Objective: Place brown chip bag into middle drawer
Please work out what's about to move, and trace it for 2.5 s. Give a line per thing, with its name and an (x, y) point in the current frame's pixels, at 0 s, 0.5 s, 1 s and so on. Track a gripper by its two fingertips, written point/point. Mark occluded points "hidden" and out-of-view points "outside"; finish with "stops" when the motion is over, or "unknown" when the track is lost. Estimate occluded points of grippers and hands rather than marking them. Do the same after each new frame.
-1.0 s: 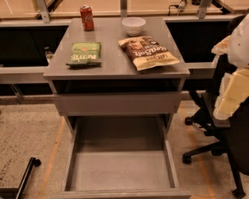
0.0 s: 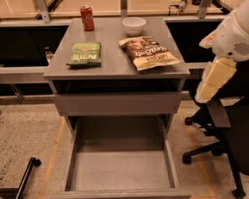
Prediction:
white robot gripper with yellow fingers: (201, 101)/(198, 97) (201, 102)/(198, 97) (185, 90)/(183, 86) (168, 77)/(166, 73) (163, 72)/(160, 69) (157, 67)/(154, 64)

